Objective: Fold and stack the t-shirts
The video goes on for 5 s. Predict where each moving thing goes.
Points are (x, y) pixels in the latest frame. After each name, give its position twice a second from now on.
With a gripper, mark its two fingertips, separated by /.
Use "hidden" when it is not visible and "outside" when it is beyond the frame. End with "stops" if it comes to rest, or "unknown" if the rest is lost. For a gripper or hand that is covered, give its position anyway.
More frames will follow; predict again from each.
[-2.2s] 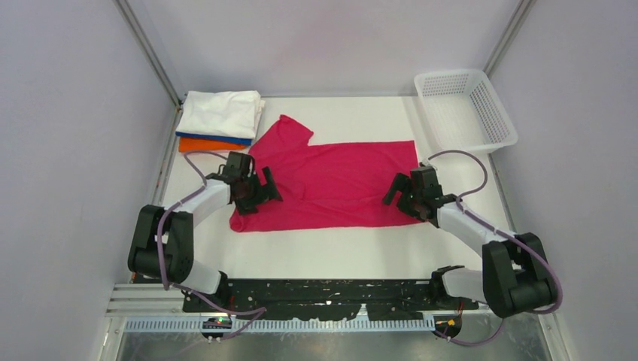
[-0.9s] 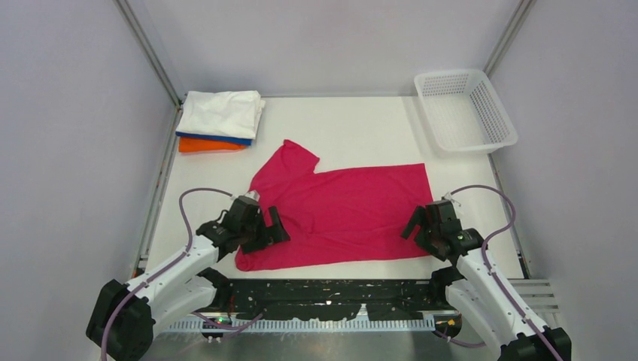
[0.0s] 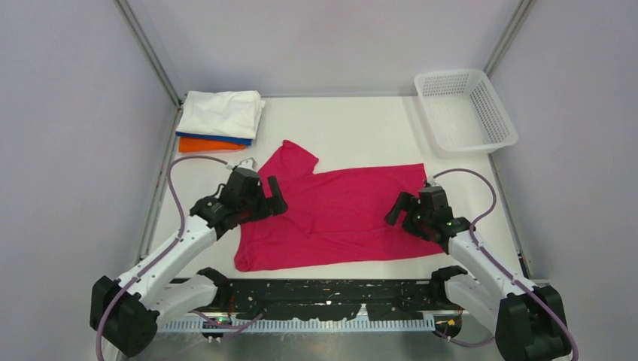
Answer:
robot's left gripper: (258, 214)/(286, 206) (255, 174)/(282, 165) (263, 135)/(289, 129) (276, 141)/(298, 135) (280, 148)/(301, 141) (287, 152)/(297, 149) (290, 150)/(291, 150) (294, 147)/(294, 146) (296, 153)/(296, 153) stops
robot's right gripper: (386, 219)/(410, 230) (393, 225)/(419, 235) (398, 191)/(423, 200) (396, 194)/(422, 203) (397, 192)/(422, 201) (398, 191)/(424, 199) (402, 189)/(428, 197) (406, 166)/(433, 176) (404, 156)/(427, 165) (410, 165)/(426, 171) (419, 170)/(421, 171)

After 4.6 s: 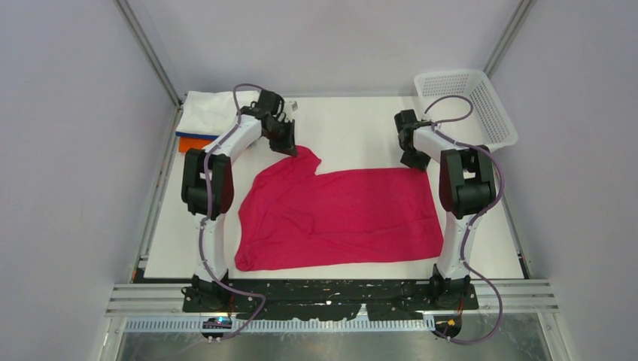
crimson t-shirt: (338, 215) (339, 216) (341, 218) (342, 223) stops
robot's left gripper: (297, 155)/(297, 155) (298, 156)/(298, 156) (297, 172)/(298, 172) (286, 187)/(287, 187) (279, 200)/(279, 200) (280, 223)/(280, 224) (265, 249)/(279, 251) (272, 232)/(296, 236) (276, 255)/(302, 255) (270, 244)/(296, 242) (278, 227)/(300, 210)
robot's right gripper: (414, 167)/(424, 171) (420, 171)/(422, 171) (422, 173)/(423, 174) (425, 179)/(426, 179) (427, 183)/(429, 183) (427, 196)/(429, 197) (419, 208)/(445, 218) (409, 195)/(436, 206) (391, 189)/(416, 199) (391, 192)/(416, 202) (386, 202)/(410, 212)

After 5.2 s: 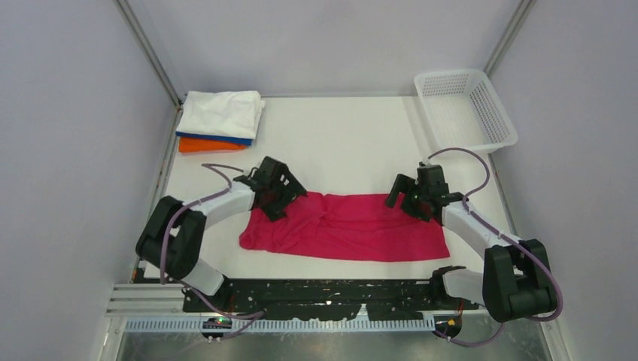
crimson t-shirt: (344, 225) (365, 200) (379, 187) (375, 184) (371, 181) (369, 179) (368, 180) (355, 185) (347, 188) stops
robot's left gripper: (285, 214)/(305, 195) (321, 155)/(336, 134) (349, 127)/(356, 105) (345, 118)/(352, 97) (344, 112)/(356, 93) (333, 95)/(351, 86) (311, 178)/(336, 179) (293, 178)/(320, 178) (278, 185)/(305, 184) (283, 232)/(309, 230) (310, 264)/(329, 266)
robot's right gripper: (385, 203)/(409, 213) (398, 190)/(422, 202) (392, 213)/(415, 224) (350, 239)/(373, 240) (351, 211)/(377, 211) (388, 202)/(415, 209) (382, 219)/(409, 225) (348, 239)/(372, 242) (327, 232)/(351, 234) (375, 217)/(402, 220) (370, 259)/(393, 259)

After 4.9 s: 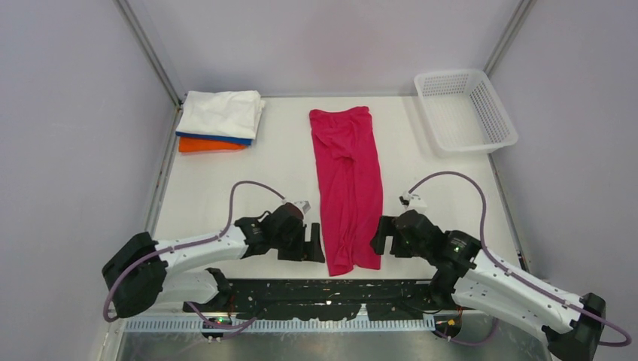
crimson t-shirt: (347, 188) (347, 188) (347, 188) (348, 189) (346, 192) (345, 193) (345, 182) (346, 173) (346, 167) stops
robot's left gripper: (302, 259)/(324, 259) (322, 267)/(334, 268) (325, 271)/(334, 272) (331, 271)/(331, 271) (319, 271)/(319, 272) (318, 264)/(319, 265) (317, 234)/(318, 235) (323, 191)/(324, 191) (319, 174)/(319, 174) (310, 167)/(324, 165) (293, 173)/(318, 170)
robot's right gripper: (371, 244)/(397, 245) (367, 262)/(382, 263) (378, 263)/(379, 263) (380, 261)/(381, 261) (369, 270)/(370, 270) (366, 265)/(367, 265) (369, 237)/(370, 237) (372, 203)/(373, 203) (372, 180)/(374, 181) (370, 166)/(379, 170) (362, 171)/(385, 176)

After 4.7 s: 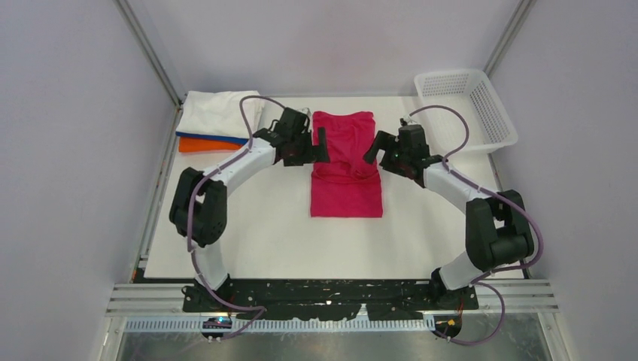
crimson t-shirt: (346, 165) (346, 165) (346, 165) (346, 165) (346, 165) (346, 165) (346, 165) (345, 167) (341, 176) (337, 185) (334, 190)
robot's left gripper: (303, 164)/(329, 160) (283, 192)/(308, 189) (278, 194)/(303, 191) (277, 195)/(302, 191) (291, 210)/(312, 204) (309, 208)/(319, 205) (313, 212)/(322, 210) (318, 215)/(319, 215) (309, 244)/(310, 244) (303, 255)/(304, 255) (303, 201)/(303, 201)
robot's right gripper: (363, 158)/(387, 167) (347, 191)/(370, 190) (330, 186)/(353, 185) (338, 147)/(362, 149) (366, 193)/(391, 198) (372, 214)/(390, 219) (373, 214)/(376, 216) (371, 216)/(373, 216) (366, 247)/(367, 247) (365, 262)/(367, 262) (363, 210)/(364, 210)

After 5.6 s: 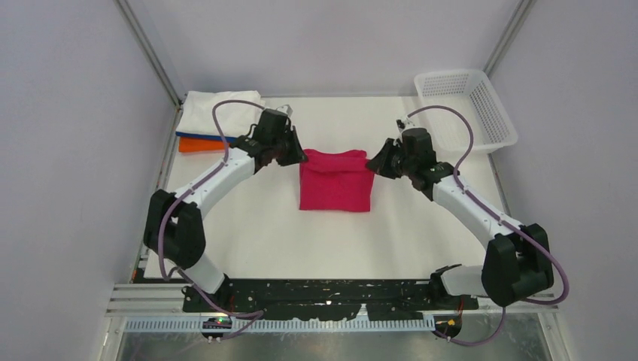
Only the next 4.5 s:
crimson t-shirt: (336, 180) (334, 177) (334, 179) (335, 185) (337, 207) (338, 222) (330, 213) (312, 193) (274, 153) (254, 125)
robot's left gripper: (305, 159)/(306, 159) (295, 151)/(317, 142) (301, 155)/(324, 144) (316, 164)/(336, 150) (306, 209)/(330, 199) (290, 223)/(316, 216) (317, 214)/(318, 214) (298, 172)/(299, 172) (264, 131)/(265, 131) (248, 96)/(249, 96)
robot's right gripper: (369, 166)/(370, 166) (355, 147)/(374, 154) (355, 147)/(374, 154) (341, 159)/(359, 168) (344, 198)/(363, 203) (367, 190)/(387, 195) (377, 199)/(399, 206) (387, 195)/(412, 202) (393, 197)/(419, 204) (393, 196)/(420, 203)

